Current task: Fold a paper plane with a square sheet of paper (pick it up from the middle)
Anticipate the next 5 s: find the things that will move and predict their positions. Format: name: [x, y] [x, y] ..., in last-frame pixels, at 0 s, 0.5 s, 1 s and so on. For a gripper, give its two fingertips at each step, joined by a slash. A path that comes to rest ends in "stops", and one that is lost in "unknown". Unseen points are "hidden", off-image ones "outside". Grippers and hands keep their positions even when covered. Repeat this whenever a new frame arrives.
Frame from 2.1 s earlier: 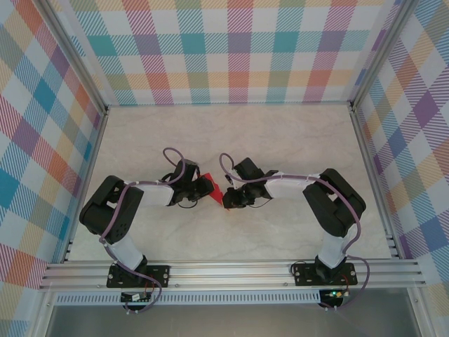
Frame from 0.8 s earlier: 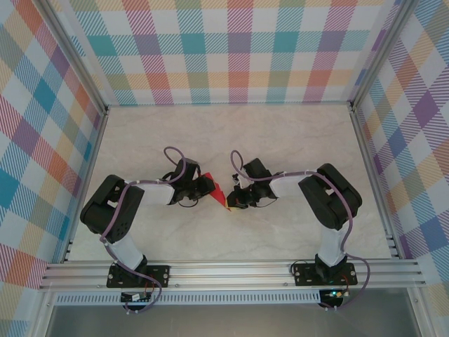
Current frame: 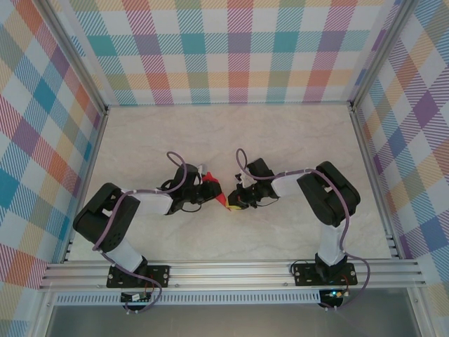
robot's right gripper: [227, 205]/[227, 205] [227, 205]/[227, 205] [227, 204]/[230, 205] [228, 206]/[230, 206] [231, 207]/[232, 207] [226, 200]/[228, 200] [221, 205]/[223, 205] [223, 206]/[225, 206] [225, 206]/[227, 206] [234, 213]/[236, 213] [223, 199]/[225, 200]

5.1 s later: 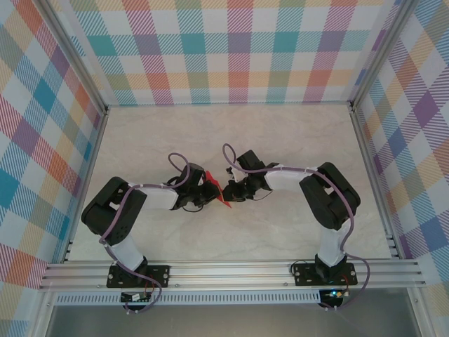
red folded paper plane: [210, 186] [210, 186] [210, 186] [210, 186] [210, 186] [210, 185] [210, 185] [210, 185] [210, 185] [211, 185] [232, 177]
robot's left gripper: [217, 195]/[219, 194] [216, 195]/[219, 193] [210, 189]/[212, 188] [204, 184]/[206, 182] [190, 175]/[192, 174] [182, 169]/[186, 166] [181, 175]/[198, 170] [201, 182]/[220, 178] [203, 190]/[211, 187] [208, 185]/[208, 185] [227, 174]/[227, 174]
robot's right gripper: [223, 200]/[224, 201] [224, 204]/[225, 204] [224, 204]/[225, 204] [224, 204]/[225, 204] [224, 204]/[225, 204] [221, 199]/[227, 200] [237, 177]/[256, 177] [255, 182]/[279, 183] [258, 182]/[282, 184] [258, 182]/[282, 184] [260, 179]/[283, 183]

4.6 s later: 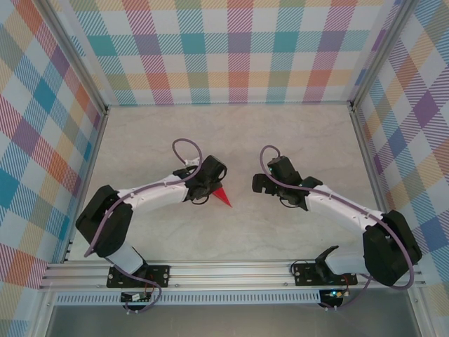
red folded paper plane: [211, 185] [237, 175] [240, 181] [239, 186] [239, 186] [238, 187] [237, 187] [237, 187] [238, 185] [233, 159] [233, 150]
robot's left gripper: [210, 183]/[210, 183] [229, 172]/[229, 172] [232, 182]/[232, 182] [228, 185]/[228, 185] [229, 185]/[229, 185] [229, 185]/[229, 185] [220, 186]/[225, 183] [204, 187]/[211, 183] [197, 189]/[206, 184] [172, 193]/[190, 185] [158, 195]/[181, 186]
robot's right gripper: [258, 182]/[282, 184] [259, 179]/[283, 184] [250, 187]/[269, 190] [237, 194]/[254, 196] [235, 199]/[246, 199] [235, 198]/[241, 198] [239, 196]/[241, 196] [239, 197]/[243, 197] [241, 193]/[242, 192] [236, 167]/[236, 167] [235, 160]/[236, 160]

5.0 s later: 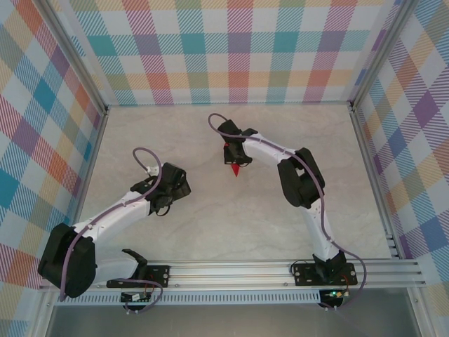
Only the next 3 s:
robot's left gripper: [158, 195]/[181, 186] [156, 194]/[180, 185] [141, 175]/[167, 167] [127, 178]/[152, 170] [137, 172]/[161, 169] [145, 170]/[168, 169] [144, 166]/[167, 165]
robot's right gripper: [235, 160]/[236, 160] [230, 157]/[238, 157] [257, 136]/[283, 137] [307, 166]/[333, 172] [300, 167]/[325, 169] [297, 162]/[321, 162] [298, 162]/[321, 162]

